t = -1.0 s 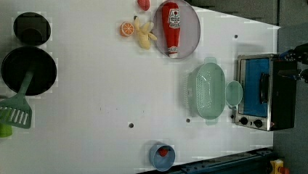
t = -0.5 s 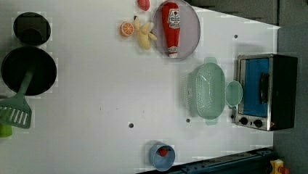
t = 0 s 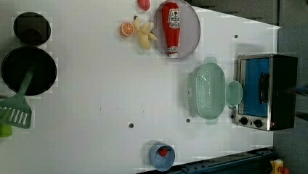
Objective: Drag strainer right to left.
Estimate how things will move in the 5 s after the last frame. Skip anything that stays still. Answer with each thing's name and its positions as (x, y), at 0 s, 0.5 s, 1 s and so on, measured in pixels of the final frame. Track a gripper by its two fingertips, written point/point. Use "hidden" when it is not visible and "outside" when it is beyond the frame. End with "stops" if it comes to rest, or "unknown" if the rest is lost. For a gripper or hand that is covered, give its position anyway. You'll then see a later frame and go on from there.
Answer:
green oval strainer: (206, 91) (206, 91) (206, 91) (204, 91) (198, 90) (192, 91) (182, 90) (166, 87) (151, 88) (137, 89) (123, 91)
black robot gripper: (284, 91)/(292, 114) (213, 98)/(223, 117) (203, 84)/(208, 103) (194, 82)/(196, 102) (187, 84)/(189, 105) (180, 84)/(181, 106) (167, 83)/(168, 106) (150, 82)/(151, 106) (133, 82)/(134, 107) (117, 84)/(118, 109) (104, 85)/(105, 111)

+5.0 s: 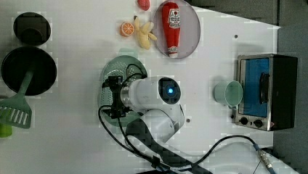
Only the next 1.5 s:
green oval strainer: (123, 91) (120, 91) (118, 92) (116, 92)
black robot gripper: (103, 86)/(103, 111) (118, 79)/(123, 105) (133, 73)/(143, 98) (142, 69)/(154, 95)

